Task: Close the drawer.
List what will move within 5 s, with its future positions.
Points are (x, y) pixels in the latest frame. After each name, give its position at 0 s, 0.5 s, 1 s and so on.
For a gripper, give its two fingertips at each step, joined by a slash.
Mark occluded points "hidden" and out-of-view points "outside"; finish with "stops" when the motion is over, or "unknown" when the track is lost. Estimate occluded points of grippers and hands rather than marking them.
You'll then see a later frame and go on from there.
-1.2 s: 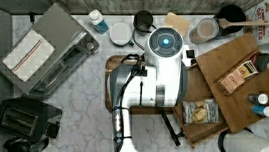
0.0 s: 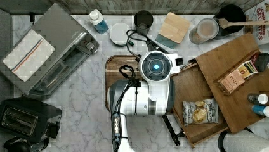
wooden drawer with black handle: (197, 102) (197, 102) (197, 102) (197, 102) (198, 101) (199, 101) (200, 100) (200, 100) (201, 99) (208, 96) (224, 87)
bag of potato chips: (200, 112) (200, 112) (200, 112) (200, 112) (202, 111) (204, 111) (204, 110) (204, 110) (206, 110) (212, 107) hidden
gripper: (151, 69)/(148, 67) (145, 82)/(141, 82) (142, 86)/(139, 87) (143, 97)/(140, 98) (151, 107)/(148, 108) (162, 106)/(159, 107) (161, 116)/(158, 117) (164, 123)/(161, 124) (168, 114)/(165, 116) (176, 116)/(173, 118) (188, 103)/(186, 105)

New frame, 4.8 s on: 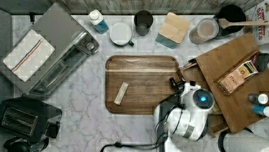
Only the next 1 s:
wooden drawer with black handle: (216, 91) (226, 86) (227, 86)
gripper: (182, 108)/(179, 110) (197, 99)/(195, 101) (197, 99)/(195, 100)

